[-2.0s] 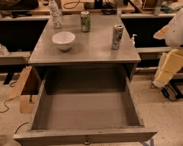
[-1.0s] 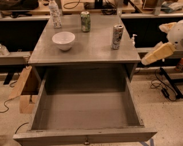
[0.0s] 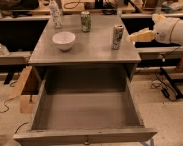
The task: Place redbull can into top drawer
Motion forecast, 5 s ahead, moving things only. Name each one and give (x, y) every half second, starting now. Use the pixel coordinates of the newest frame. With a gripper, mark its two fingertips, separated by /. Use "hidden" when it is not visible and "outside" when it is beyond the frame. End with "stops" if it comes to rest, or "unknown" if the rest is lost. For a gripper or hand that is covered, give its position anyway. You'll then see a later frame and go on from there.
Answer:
silver Red Bull can: (117, 37) (117, 37) (117, 37) (117, 37) (117, 37) (115, 37) (113, 36) (113, 33) (111, 33) (106, 48) (102, 63)
robot gripper: (128, 39)/(153, 16) (125, 37)/(150, 16) (119, 34)/(143, 15) (114, 37)/(137, 21) (109, 40)/(130, 26) (107, 35)/(120, 27) (106, 32)/(115, 27) (106, 29)/(115, 23) (103, 29)/(113, 21) (99, 45)/(108, 36) (94, 61)/(103, 51)

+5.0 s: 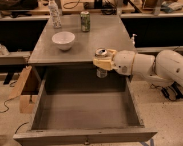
silver Red Bull can: (102, 63) (98, 66) (87, 76) (77, 88) (73, 93) (73, 95) (72, 97) (73, 99) stops
robot gripper: (94, 61)/(103, 51) (90, 64)/(99, 55) (79, 74)/(87, 65) (70, 88)/(76, 79) (66, 94)/(72, 84) (65, 96)/(72, 86) (64, 103)/(73, 82) (63, 110)/(74, 79) (68, 106)/(79, 74) (77, 95)/(87, 61) (89, 74)/(98, 39)

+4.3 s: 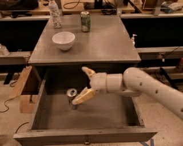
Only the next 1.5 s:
robot gripper: (73, 103)/(83, 68) (85, 81)/(94, 46) (97, 59)/(105, 24) (105, 45)/(112, 9)

